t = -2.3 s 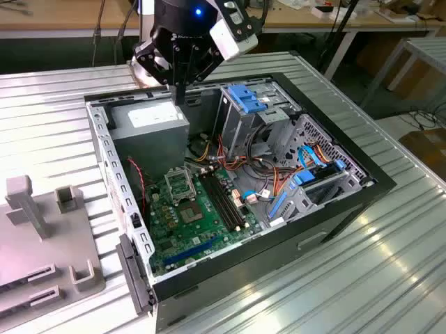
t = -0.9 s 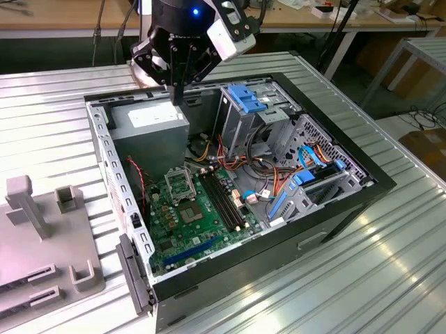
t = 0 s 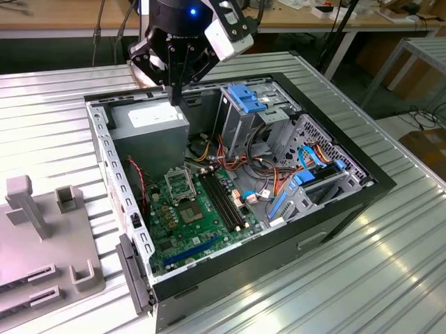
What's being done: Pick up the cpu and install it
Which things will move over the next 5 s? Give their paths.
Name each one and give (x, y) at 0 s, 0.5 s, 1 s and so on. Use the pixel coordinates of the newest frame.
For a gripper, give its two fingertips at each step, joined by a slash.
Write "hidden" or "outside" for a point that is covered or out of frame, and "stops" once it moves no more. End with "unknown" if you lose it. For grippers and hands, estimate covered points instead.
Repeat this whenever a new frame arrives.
gripper: (174, 102)/(174, 102) (173, 102)/(173, 102) (172, 102)/(172, 102) (172, 102)/(171, 102) (171, 102)/(170, 103) (170, 103)/(169, 103) (169, 103)/(168, 103) stops

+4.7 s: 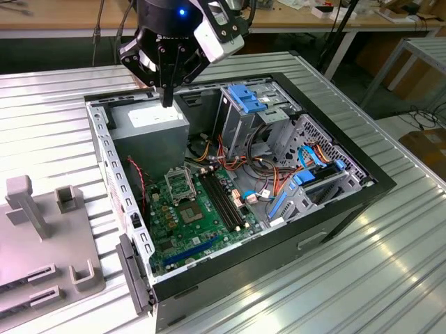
gripper: (166, 103)/(165, 103) (165, 104)/(165, 104) (164, 104)/(164, 104) (163, 104)/(163, 104) (162, 104)/(162, 104) (162, 104)/(161, 104) (161, 105)/(160, 105) (160, 105)/(159, 105) stops

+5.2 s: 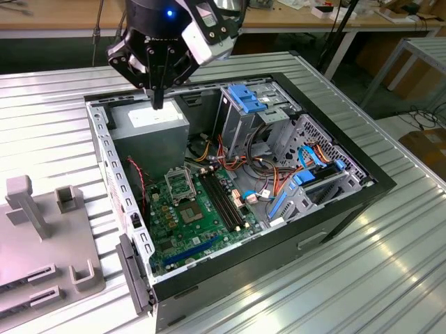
gripper: (157, 105)/(156, 105) (156, 106)/(155, 106) (155, 106)/(155, 106) (154, 106)/(154, 106) (153, 106)/(152, 106) (151, 106)/(150, 107) (149, 107)/(148, 107) (145, 107)/(145, 107) (143, 108)/(142, 108) (140, 108)/(139, 108) (137, 110)/(137, 110)

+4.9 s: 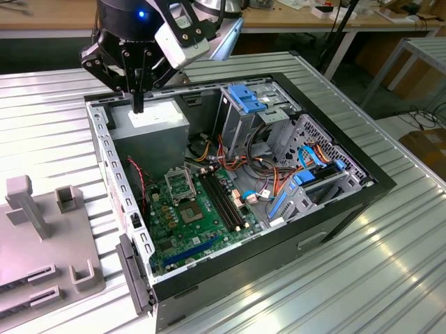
gripper: (138, 109)/(137, 109) (136, 112)/(136, 112) (130, 114)/(129, 114) (125, 114)/(124, 114) (122, 115)/(122, 115) (119, 115)/(118, 115) (115, 116)/(115, 116) (111, 117)/(111, 117) (108, 117)/(107, 117) (105, 118)/(105, 118) (102, 118)/(102, 118)

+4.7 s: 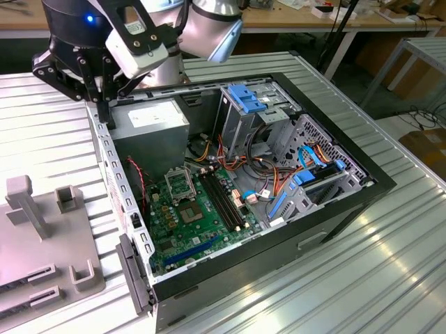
gripper: (104, 118)/(104, 118) (101, 119)/(100, 119) (98, 119)/(97, 119) (94, 120)/(93, 120) (90, 120)/(90, 120) (87, 121)/(86, 121) (83, 122)/(83, 122) (80, 122)/(80, 122) (78, 123)/(78, 123) stops

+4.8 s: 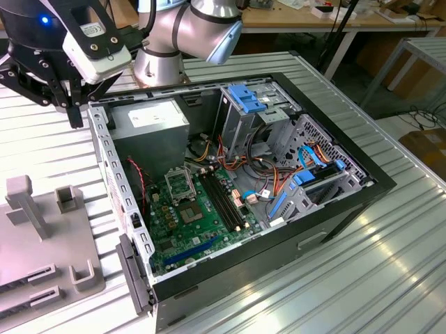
gripper: (77, 123)/(76, 123) (74, 123)/(74, 123) (71, 124)/(71, 124) (69, 124)/(69, 124) (68, 124)/(67, 124) (66, 125)/(65, 125) (64, 125)/(63, 125) (62, 125)/(62, 125) (60, 126)/(60, 126) (55, 126)/(54, 127) (45, 131)/(45, 131)

